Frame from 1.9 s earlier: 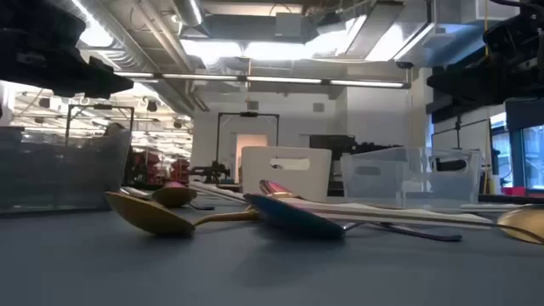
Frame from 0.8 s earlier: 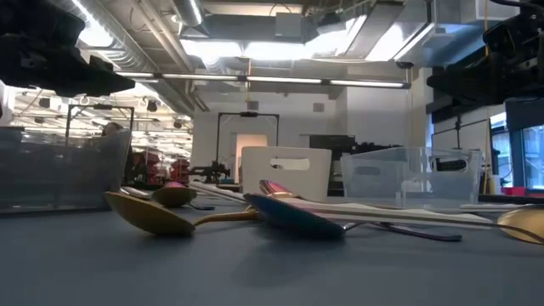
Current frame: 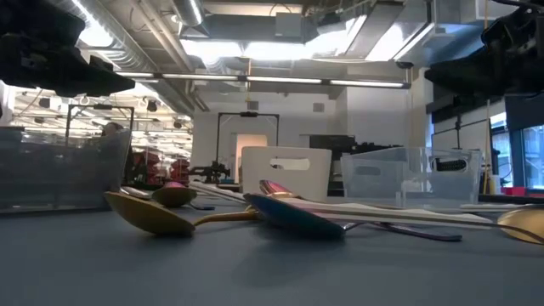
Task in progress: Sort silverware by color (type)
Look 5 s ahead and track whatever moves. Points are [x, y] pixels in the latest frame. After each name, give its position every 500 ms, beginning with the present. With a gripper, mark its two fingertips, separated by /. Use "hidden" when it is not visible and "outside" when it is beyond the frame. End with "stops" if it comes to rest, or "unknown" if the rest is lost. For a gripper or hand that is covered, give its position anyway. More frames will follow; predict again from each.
silver spoon: [520, 208] [520, 208] [520, 208] [520, 208] [520, 208] [520, 208] [520, 208] [520, 208] [520, 208] [511, 185] [496, 146]
robot's right gripper: [430, 71]/[425, 77] [433, 46]/[418, 71] [445, 9]/[427, 41] outside/[424, 42] [454, 74]/[472, 104] [502, 152]/[525, 161] [500, 204]/[524, 202] [502, 222]/[525, 218] [505, 225]/[526, 222] [513, 224]/[519, 223] [510, 203]/[511, 203]

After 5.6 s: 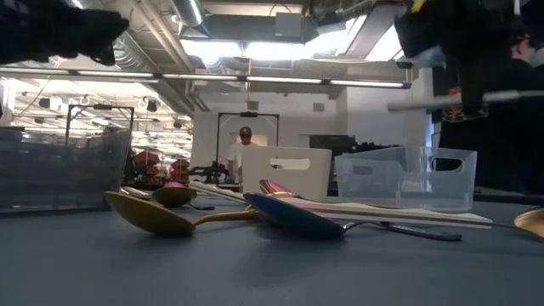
silver spoon: [478, 99] [446, 86] [382, 116] [381, 150] [382, 152] [383, 155] [388, 167] [396, 188] [400, 192] stops
robot's left gripper: [127, 18]/[120, 14] [133, 1]/outside [154, 23]/[149, 17] [184, 26]/[181, 20] [219, 42]/[217, 35] [227, 45]/[225, 39] [227, 45]/[225, 39] [237, 21]/[236, 14] [249, 28]/[249, 22] [228, 113]/[227, 112] [223, 163]/[221, 163]
robot's right gripper: [470, 104]/[470, 105] [414, 90]/[414, 91] [360, 121]/[360, 121] [365, 151]/[366, 150] [365, 151]/[366, 150] [366, 151]/[366, 151] [364, 151]/[368, 150] [359, 130]/[365, 130] [377, 79]/[382, 84] [391, 58]/[395, 65] [390, 58]/[394, 65]

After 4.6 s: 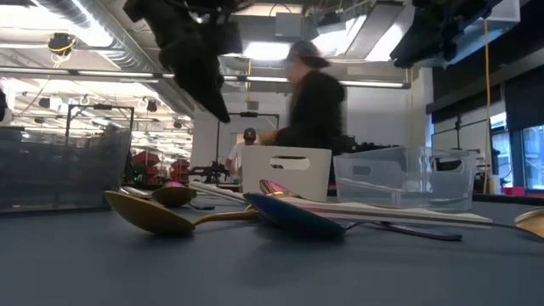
robot's left gripper: [228, 124]/[227, 123] [221, 169]/[219, 170] [218, 179]/[215, 179] [219, 178]/[217, 179] [219, 178]/[217, 179] [208, 181]/[206, 182] [200, 190]/[198, 192] [202, 190]/[199, 192] [201, 191]/[198, 192] [198, 205]/[195, 207] [199, 206]/[197, 208]

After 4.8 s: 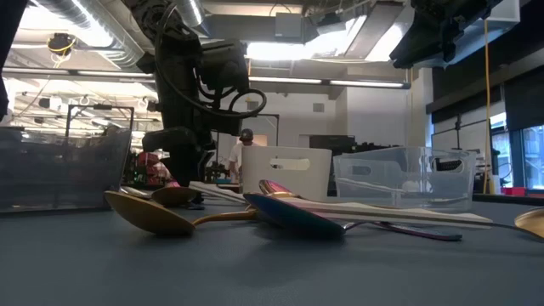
silver spoon: [180, 196] [179, 196] [183, 180] [202, 143] [247, 112] [305, 90] [363, 67] [393, 83] [390, 136] [396, 171] [399, 183]
robot's left gripper: [199, 206]/[196, 208] [198, 207]/[197, 208] [204, 181]/[203, 182] [215, 144]/[214, 144] [264, 91]/[264, 89] [328, 9]/[329, 6] [370, 22]/[372, 18] [390, 68]/[393, 66] [387, 115]/[391, 112] [383, 122]/[394, 114] [380, 106]/[395, 98]
robot's right gripper: [391, 58]/[394, 66] [391, 59]/[395, 67] [393, 61]/[396, 68] [393, 61]/[396, 68] [393, 61]/[396, 68] [393, 61]/[396, 68] [393, 59]/[396, 67] [398, 50]/[398, 59] [399, 46]/[399, 56] [400, 48]/[400, 57] [403, 41]/[401, 53]

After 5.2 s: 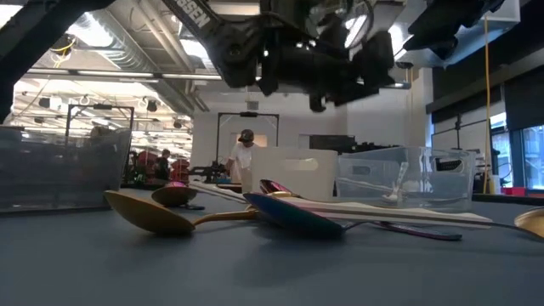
gold spoon: [540, 224] [540, 224] [540, 224] [540, 224] [540, 224] [539, 224] [535, 225] [526, 191] [473, 103] [418, 75] [370, 93]
robot's left gripper: [380, 84]/[394, 76] [360, 64]/[370, 55] [304, 33]/[307, 24] [285, 34]/[285, 23] [284, 24]/[284, 10] [284, 21]/[283, 6] [282, 21]/[281, 7] [265, 37]/[261, 26] [229, 118]/[224, 114] [245, 127]/[240, 119] [246, 122]/[242, 114]
robot's right gripper: [410, 31]/[406, 46] outside/[423, 19] outside/[488, 1] outside outside/[540, 196] outside/[542, 228] outside outside [496, 105]/[496, 105] [353, 70]/[353, 70] [297, 83]/[297, 83]

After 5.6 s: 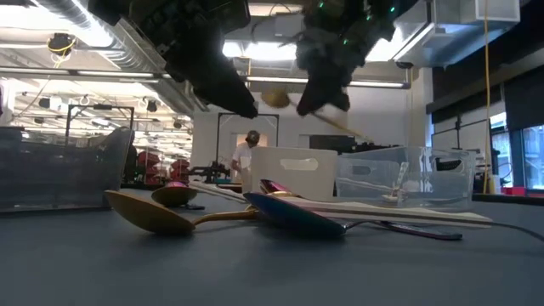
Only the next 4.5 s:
gold spoon: [313, 115] [310, 143] [310, 146] [308, 152] [298, 162] [292, 168] stops
robot's left gripper: [254, 114]/[250, 105] [256, 113]/[252, 103] [256, 113]/[252, 103] [256, 113]/[252, 103] [256, 113]/[252, 103] [257, 113]/[253, 103] [279, 85]/[278, 71] [271, 84]/[263, 71] [260, 133]/[250, 131] [243, 158]/[229, 158]
robot's right gripper: [300, 115]/[300, 115] [295, 146]/[296, 146] [293, 145]/[294, 146] [296, 150]/[297, 151] [293, 147]/[299, 152] [298, 113]/[303, 120] [342, 62]/[345, 70] [376, 43]/[372, 52] [394, 54]/[385, 64] [403, 63]/[392, 74]

